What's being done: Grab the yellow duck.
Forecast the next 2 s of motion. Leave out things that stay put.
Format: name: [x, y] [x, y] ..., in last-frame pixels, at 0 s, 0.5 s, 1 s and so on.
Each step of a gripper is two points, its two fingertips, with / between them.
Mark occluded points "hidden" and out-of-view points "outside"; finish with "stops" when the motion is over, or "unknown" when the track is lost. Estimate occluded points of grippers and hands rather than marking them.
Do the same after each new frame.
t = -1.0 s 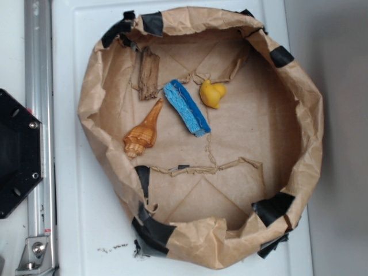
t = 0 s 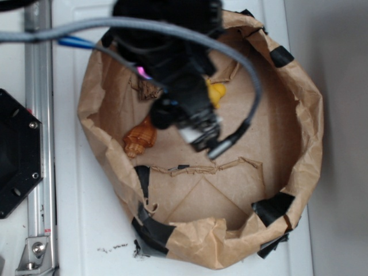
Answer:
black robot gripper: [191, 131]/[154, 67] [217, 126]/[189, 68] [220, 120]/[195, 68] [219, 110]/[204, 78] [219, 105]/[207, 81]

